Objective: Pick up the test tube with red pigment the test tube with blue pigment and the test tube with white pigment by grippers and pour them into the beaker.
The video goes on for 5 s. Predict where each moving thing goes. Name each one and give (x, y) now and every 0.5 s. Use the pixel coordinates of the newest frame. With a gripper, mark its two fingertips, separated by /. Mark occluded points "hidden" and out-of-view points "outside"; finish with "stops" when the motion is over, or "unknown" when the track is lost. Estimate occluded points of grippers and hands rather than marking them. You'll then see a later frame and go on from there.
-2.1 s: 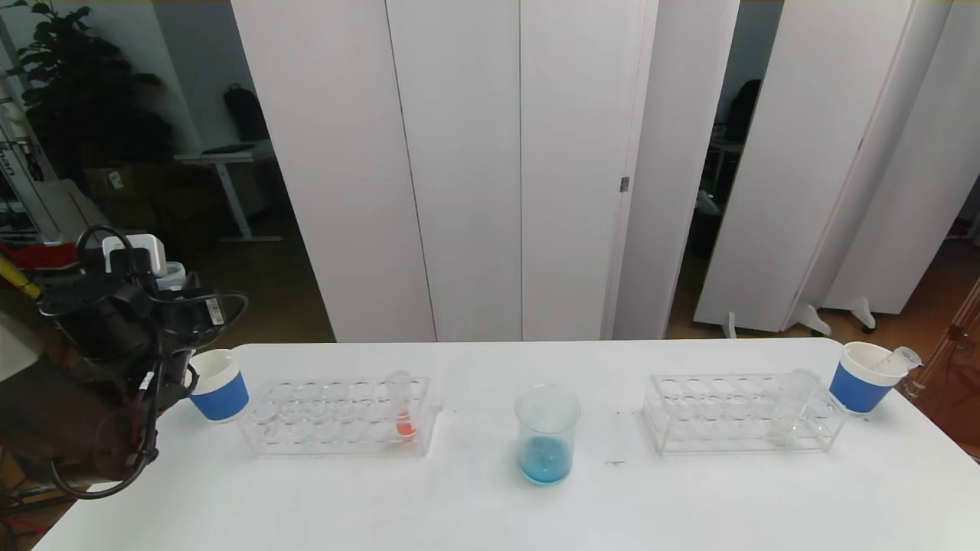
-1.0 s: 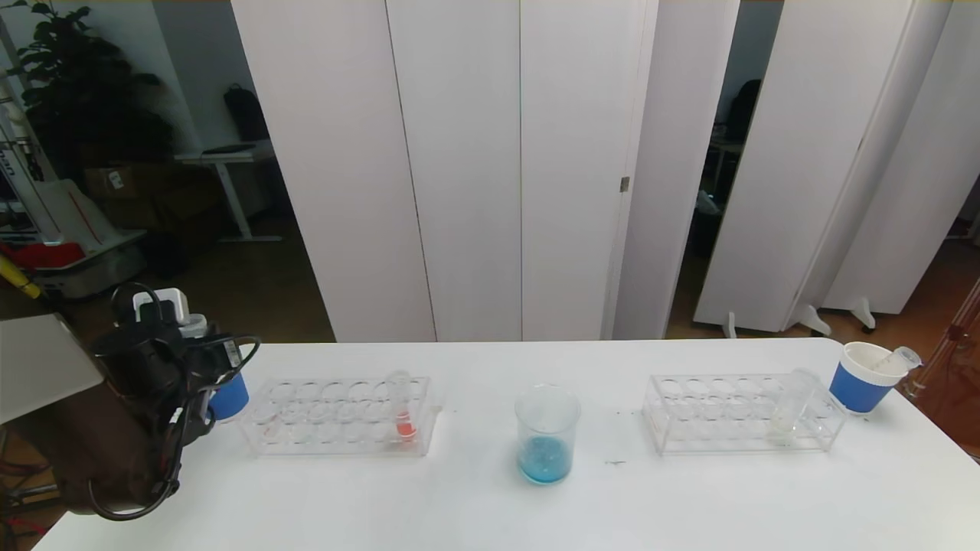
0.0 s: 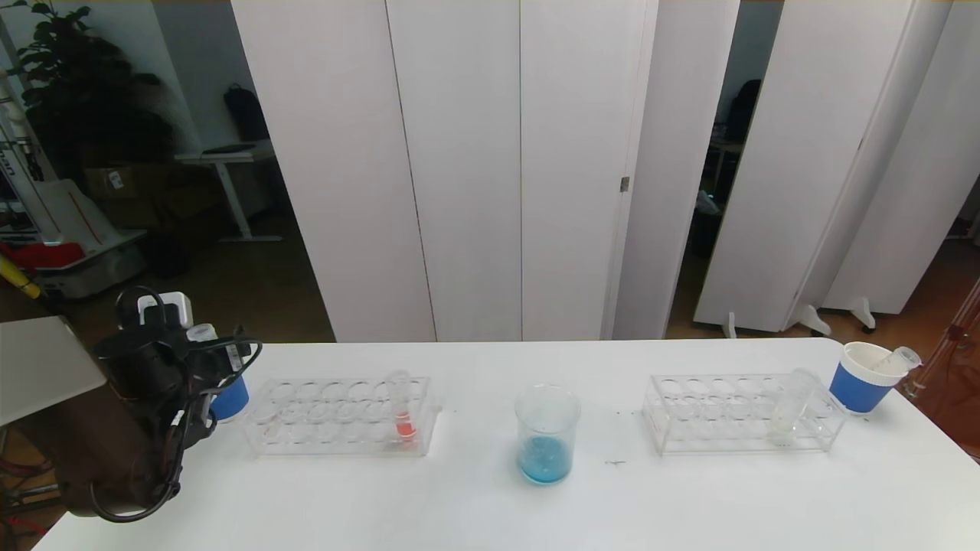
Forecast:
left gripper: (156, 332)/(240, 328) (151, 325)/(240, 321) (134, 322)/(231, 317) (81, 330)/(197, 325) (23, 374)/(138, 367) (1, 485)/(34, 475) outside outside outside outside outside

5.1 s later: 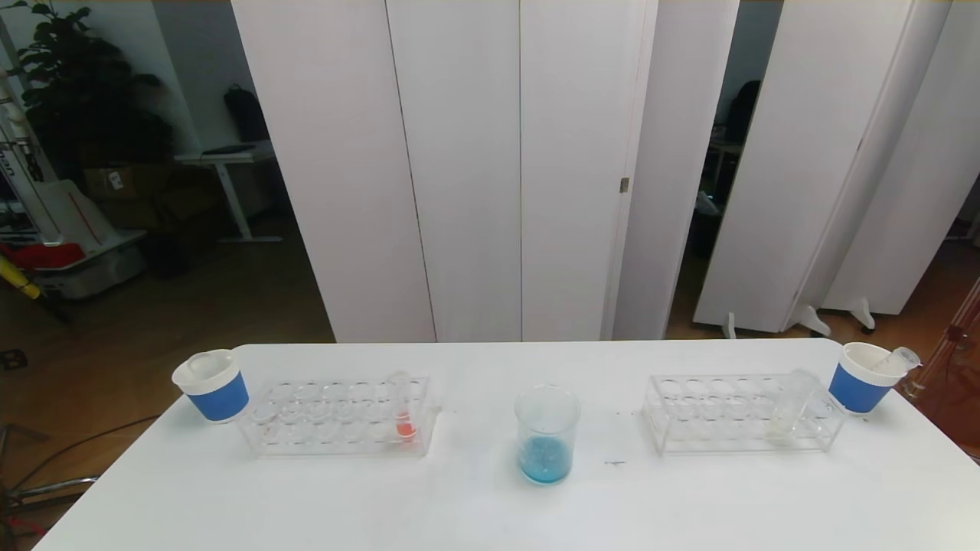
left gripper: outside outside outside outside outside outside outside outside (0, 349)/(116, 352) (95, 338)/(206, 342) (197, 340)/(299, 346)

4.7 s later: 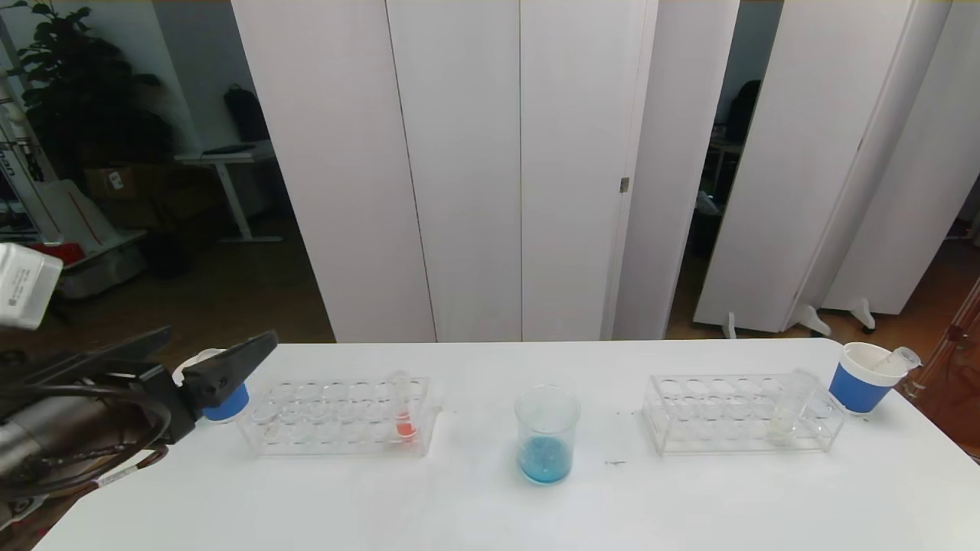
left gripper: (168, 329)/(276, 334) (222, 350)/(319, 357) (275, 372)/(363, 380) (319, 388)/(399, 396) (337, 394)/(416, 400) (349, 396)/(425, 401) (355, 384)/(428, 388) (359, 376)/(427, 378) (363, 376)/(425, 377) (374, 378)/(419, 379) (380, 379)/(416, 379)

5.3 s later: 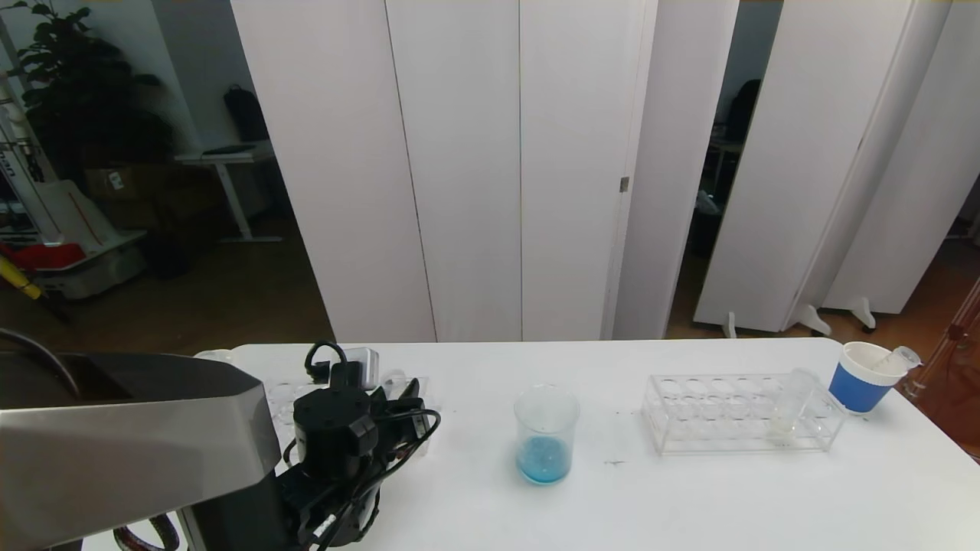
test tube with red pigment: (401, 407) (399, 402) (394, 389) (388, 367) (382, 340) (387, 323) (412, 294) (438, 291) (488, 308) (509, 309) (511, 313)
left gripper: (381, 378)/(416, 378) (379, 373)/(414, 373) (374, 360)/(410, 360) (366, 337)/(405, 337) (358, 310)/(402, 310) (360, 292)/(407, 293) (386, 262)/(441, 263) (417, 258)/(469, 263) (474, 276)/(519, 287) (499, 280)/(538, 301) (518, 284)/(542, 312)

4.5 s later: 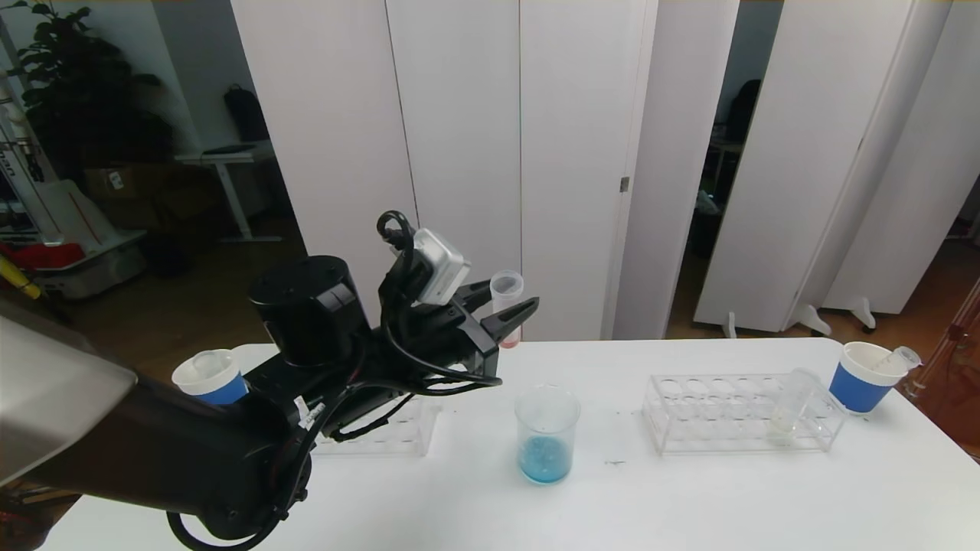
test tube with red pigment: (508, 309) (511, 313) (516, 322) (522, 333) stops
left gripper: (498, 280)/(537, 300) (517, 284)/(541, 311) (530, 298)/(547, 328) (543, 315)/(553, 345) (544, 317)/(552, 347) stops

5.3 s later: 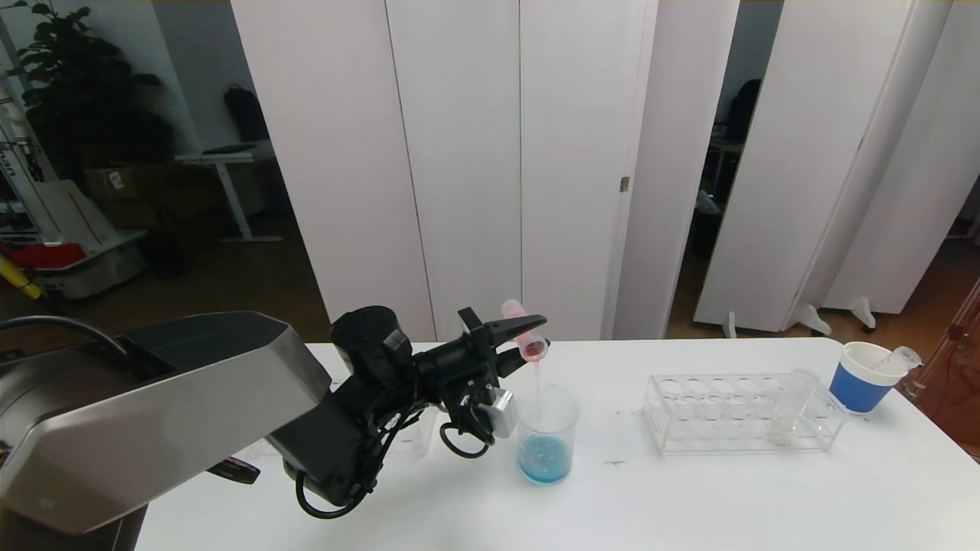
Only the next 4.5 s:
test tube with red pigment: (525, 331) (525, 331) (525, 332) (525, 332) (524, 331) (520, 329) (516, 323) (511, 322) (496, 330) (477, 332)
left gripper: (547, 320)/(548, 343) (547, 321)/(548, 343) (547, 322)/(548, 344) (547, 323)/(548, 344) (545, 322)/(547, 343) (541, 320)/(543, 341) (536, 311)/(539, 334) (530, 304)/(536, 331) (513, 308)/(524, 335) (475, 308)/(505, 331)

